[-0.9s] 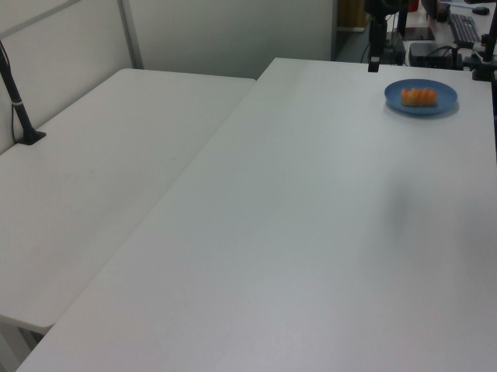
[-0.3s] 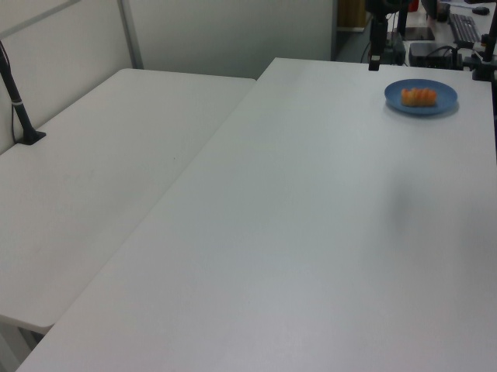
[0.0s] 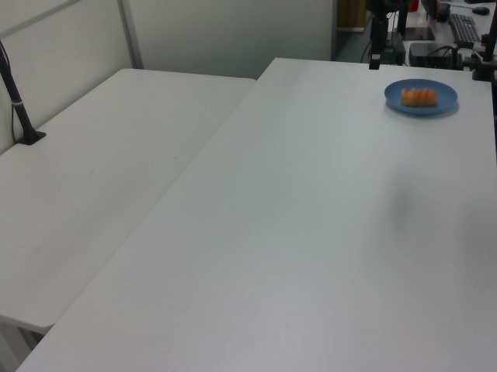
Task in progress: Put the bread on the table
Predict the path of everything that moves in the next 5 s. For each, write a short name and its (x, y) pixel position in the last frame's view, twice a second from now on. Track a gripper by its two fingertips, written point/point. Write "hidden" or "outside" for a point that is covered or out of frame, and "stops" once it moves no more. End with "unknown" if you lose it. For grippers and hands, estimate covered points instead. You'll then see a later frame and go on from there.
orange bread: (419, 98) (419, 98) (419, 98) (419, 98) (419, 98) (419, 98) (419, 98) (419, 98) (419, 82) (419, 52) (423, 56)
gripper: (374, 57)/(373, 70) (381, 52)/(378, 64) (398, 34)/(395, 46) (414, 32)/(411, 47) (418, 64)/(419, 78) (417, 84)/(418, 99) (417, 92)/(419, 103) (417, 96)/(419, 102) (419, 77)/(420, 83) (415, 45)/(416, 50) (421, 51)/(425, 54)

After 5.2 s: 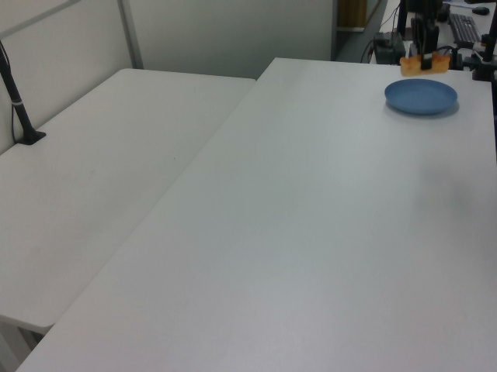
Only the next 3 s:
orange bread: (425, 64) (412, 124) (385, 180) (388, 195) stops
gripper: (422, 66)/(425, 70) (410, 122)/(414, 129) (384, 176)/(386, 186) (383, 177)/(386, 193) (384, 156)/(386, 177) (391, 88)/(388, 104) (400, 48)/(388, 59)

